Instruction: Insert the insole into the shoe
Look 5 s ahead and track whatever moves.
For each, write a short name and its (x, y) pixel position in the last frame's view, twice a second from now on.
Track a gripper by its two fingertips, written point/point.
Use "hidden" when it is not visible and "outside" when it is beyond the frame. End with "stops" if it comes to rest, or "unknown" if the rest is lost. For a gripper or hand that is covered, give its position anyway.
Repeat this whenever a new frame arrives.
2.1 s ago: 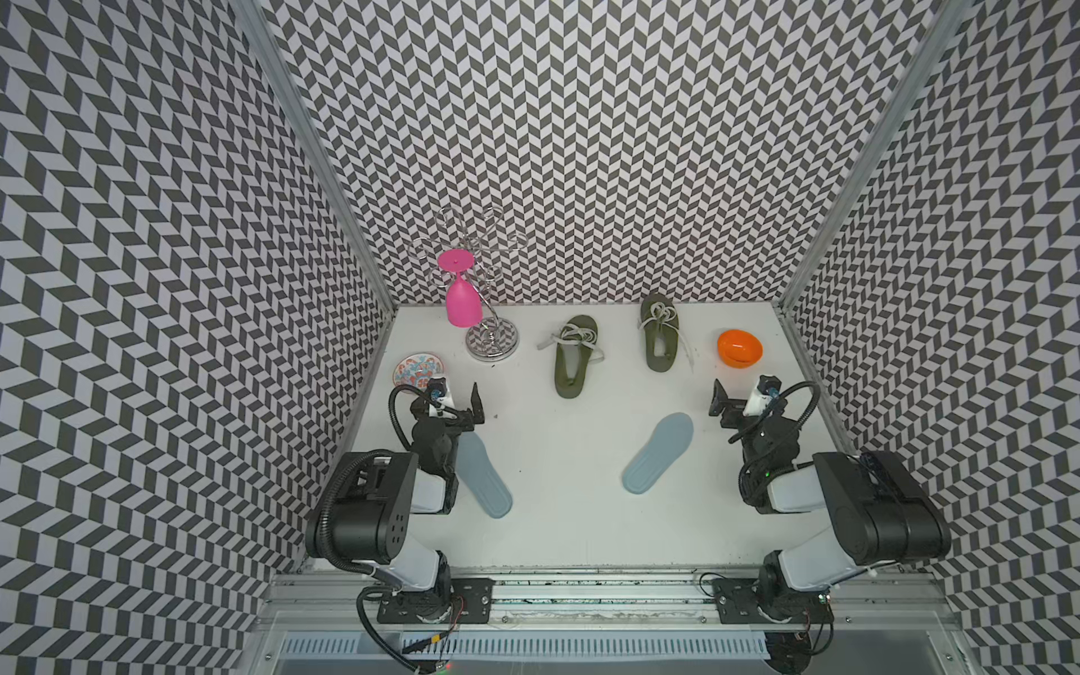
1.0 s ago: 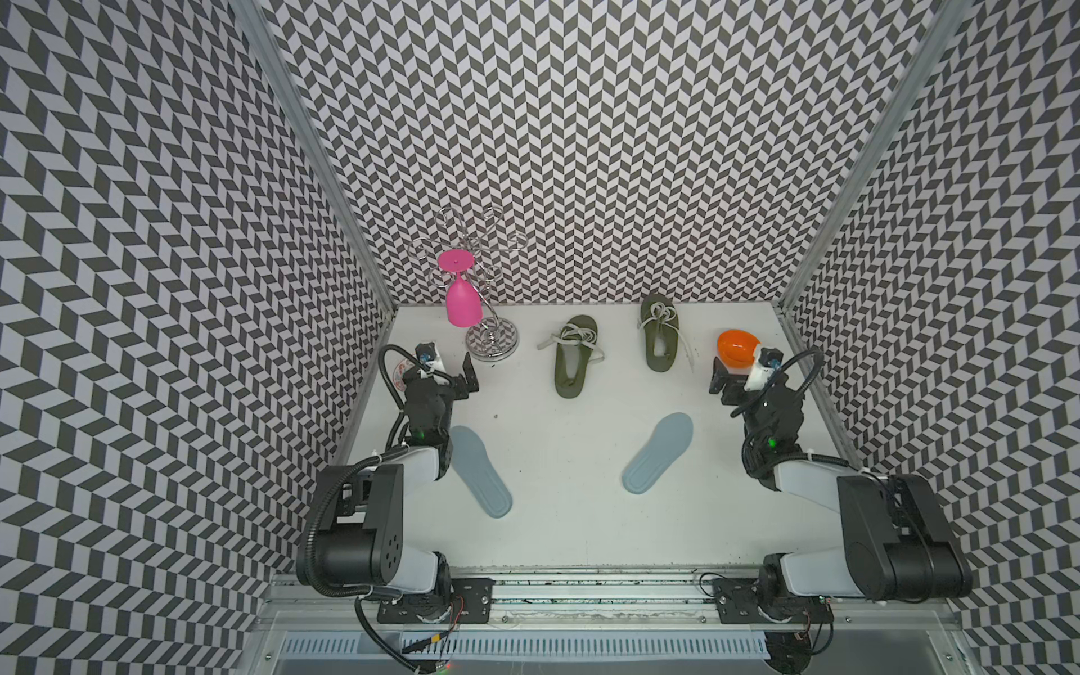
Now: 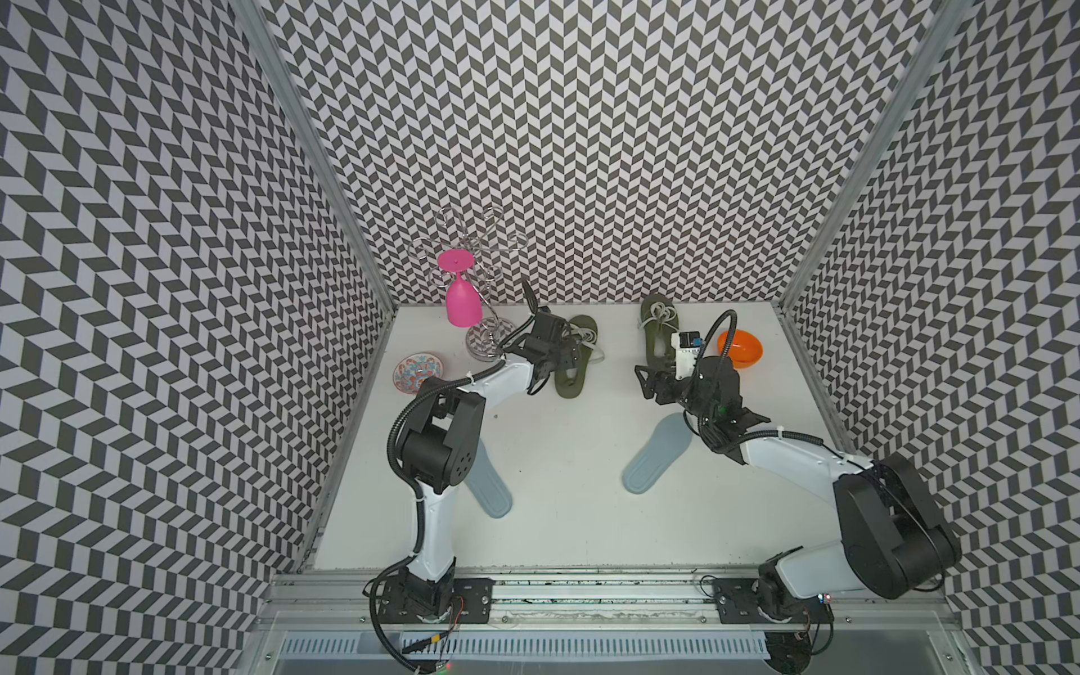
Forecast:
olive green laced shoe: (575, 354) (580, 354) (601, 394) (605, 402) (597, 402) (594, 402) stops
robot's left gripper: (545, 356)/(574, 351) (567, 359)/(568, 359) (592, 398)/(593, 398) (591, 405)/(592, 405) (584, 410)/(586, 410) (576, 404)/(579, 403) (567, 414)/(568, 414) (561, 406)/(582, 405) (556, 376)/(587, 388) (566, 369)/(589, 390) (583, 375)/(591, 382)
robot's right gripper: (636, 368)/(663, 365) (621, 369)/(647, 365) (603, 406)/(626, 404) (613, 411)/(627, 410) (606, 397)/(625, 396) (607, 395)/(614, 394) (613, 398)/(617, 397) (603, 398)/(608, 397) (601, 397)/(609, 396) (602, 396)/(611, 394) (603, 402)/(624, 400)

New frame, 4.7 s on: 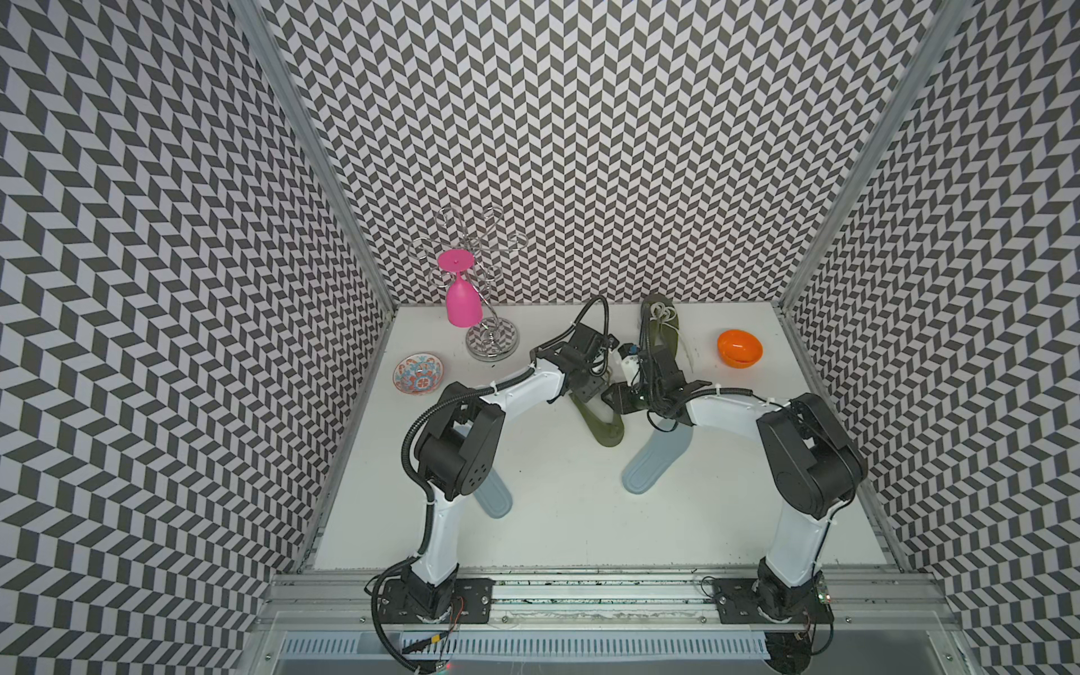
light blue insole: (481, 471) (481, 471) (481, 471) (481, 471) (481, 471) (481, 471) (481, 471) (481, 471) (479, 471) (525, 423) (559, 391)
robot's left gripper: (575, 366)/(593, 385) (579, 382)/(585, 386) (565, 400)/(570, 401) (545, 413)/(550, 412) (547, 401)/(561, 401) (537, 396)/(560, 396) (473, 405)/(497, 394) (448, 472)/(464, 457) (457, 474)/(458, 473) (491, 402)/(491, 402) (542, 381)/(543, 380)
robot's right gripper: (603, 396)/(614, 394) (601, 414)/(631, 412) (617, 420)/(640, 419) (621, 416)/(628, 415) (604, 410)/(617, 408) (596, 409)/(614, 404) (598, 407)/(615, 401) (597, 405)/(615, 399) (596, 403)/(613, 397) (574, 408)/(587, 402) (567, 385)/(577, 384)

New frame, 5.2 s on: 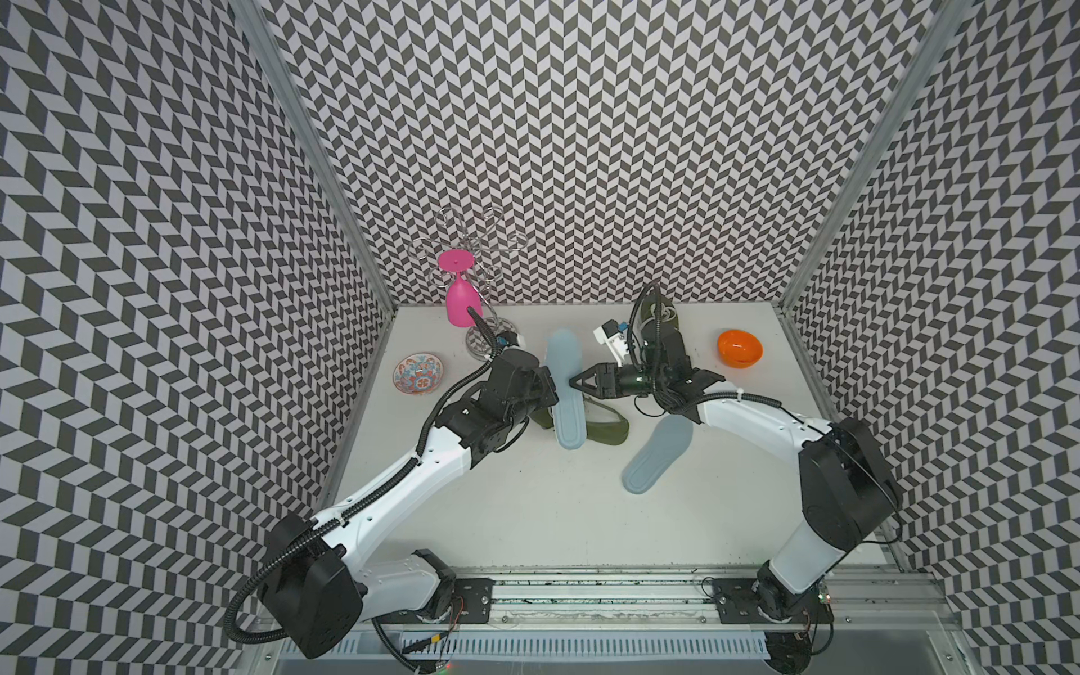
light blue insole: (567, 388) (574, 387) (586, 397) (590, 416) (593, 435) (600, 434) (594, 423) stops
robot's left gripper: (546, 378)/(547, 377) (549, 378)/(554, 377) (547, 363)/(573, 374) (564, 376)/(582, 394) (571, 392)/(583, 407) (583, 404)/(583, 405) (581, 401)/(582, 402) (573, 395)/(573, 396) (570, 393)/(571, 393) (569, 393)/(570, 393) (558, 390)/(571, 392)
robot's right gripper: (569, 383)/(576, 382) (578, 382)/(579, 383) (598, 406)/(599, 406) (601, 434)/(602, 433) (600, 434)/(601, 433) (597, 429)/(604, 421) (583, 437)/(595, 414) (573, 442)/(588, 414) (565, 434)/(587, 404) (567, 422)/(587, 398) (571, 421)/(585, 403)

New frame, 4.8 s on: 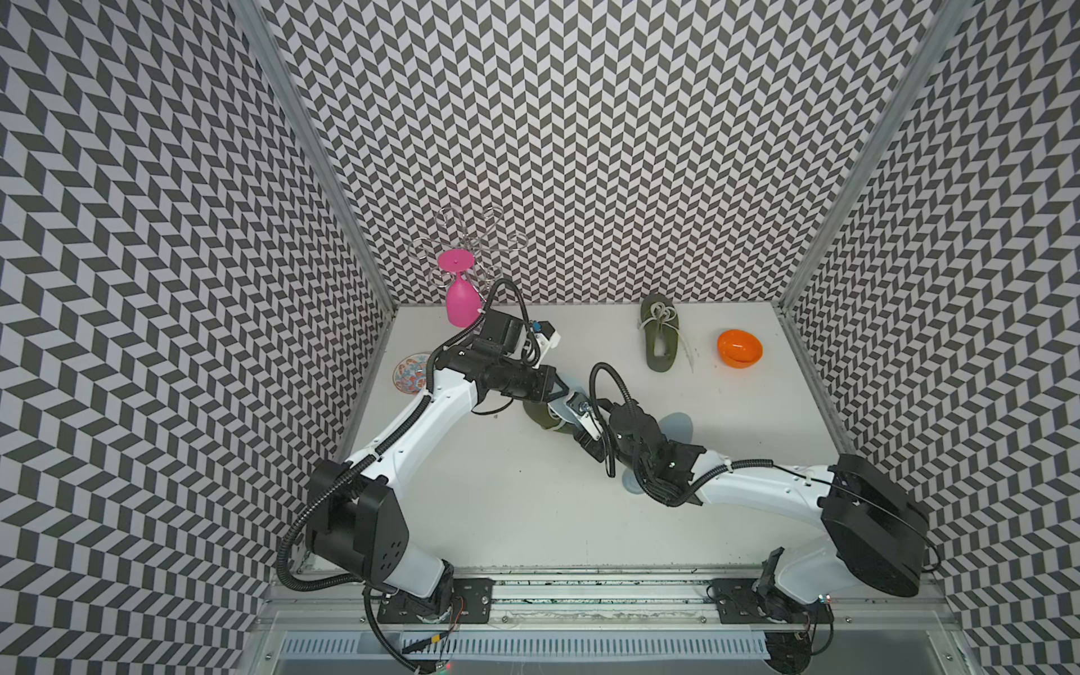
light blue insole: (587, 420) (586, 419) (627, 397) (654, 394) (659, 395) (656, 398) (646, 429) (636, 456) (625, 451) (615, 436) (615, 433)
robot's left gripper: (564, 391)/(568, 392) (548, 377)/(564, 378) (525, 384)/(549, 384) (564, 405)/(589, 410) (554, 404)/(577, 411) (555, 399)/(570, 405) (566, 396)/(567, 396) (577, 390)/(577, 390) (581, 395)/(581, 396) (588, 398)/(588, 399) (576, 394)/(577, 395)
robot's right gripper: (570, 421)/(586, 401) (575, 426)/(585, 413) (610, 393)/(621, 386) (646, 393)/(658, 390) (642, 394)/(654, 391) (638, 395)/(650, 391) (625, 433)/(635, 429) (619, 463)/(629, 457) (608, 457)/(618, 452) (596, 433)/(607, 427) (602, 438)/(613, 432)

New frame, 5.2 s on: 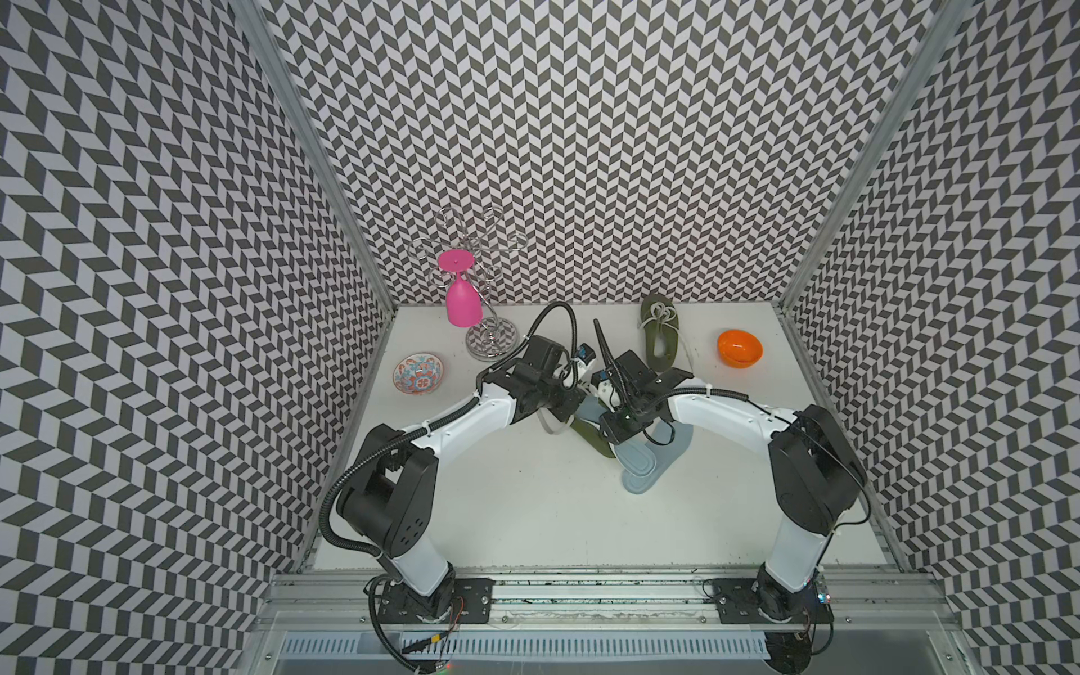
light blue insole: (616, 434) (604, 418) (615, 422) (607, 422) (596, 414) (597, 412) (601, 413) (597, 412) (597, 412) (603, 413) (604, 403)
robot's right gripper: (602, 436)/(612, 430) (583, 419)/(599, 409) (591, 423)/(613, 412) (590, 426)/(608, 417) (577, 419)/(600, 403) (576, 424)/(605, 404) (580, 407)/(610, 390) (633, 404)/(660, 411) (629, 417)/(647, 434) (624, 424)/(629, 431) (619, 409)/(620, 410)

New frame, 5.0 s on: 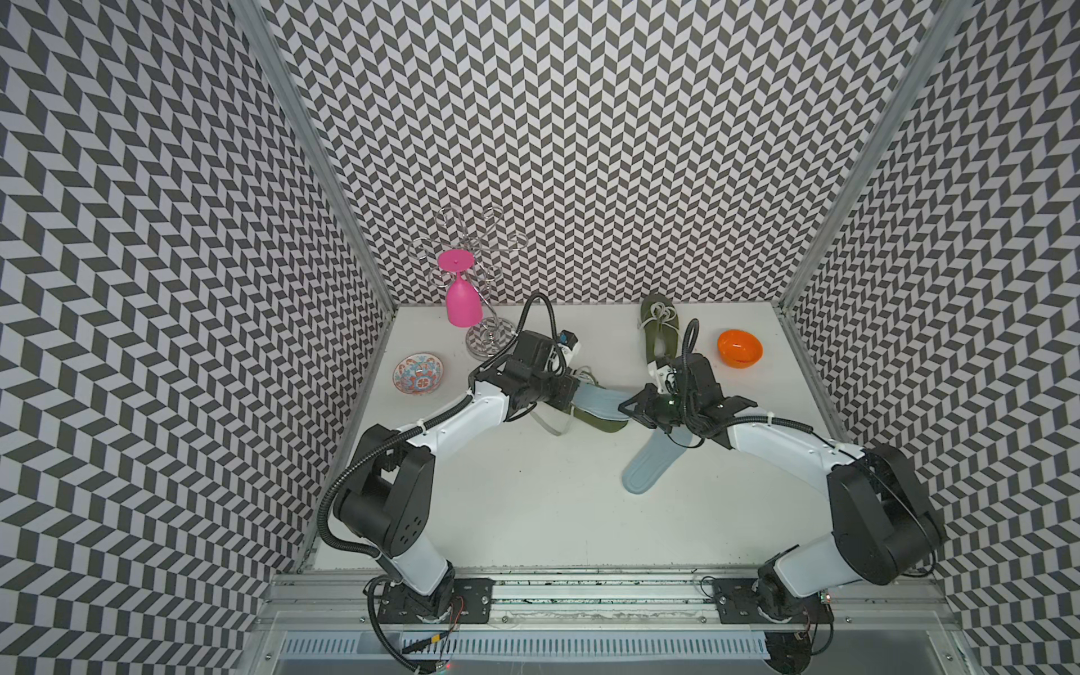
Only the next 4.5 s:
robot's right gripper: (619, 409)/(620, 410) (612, 414)/(614, 414) (600, 404)/(602, 405) (614, 415)/(615, 415) (605, 413)/(607, 413) (596, 404)/(600, 405) (599, 406)/(618, 408) (613, 404)/(628, 406) (606, 405)/(609, 405) (600, 400)/(602, 400)

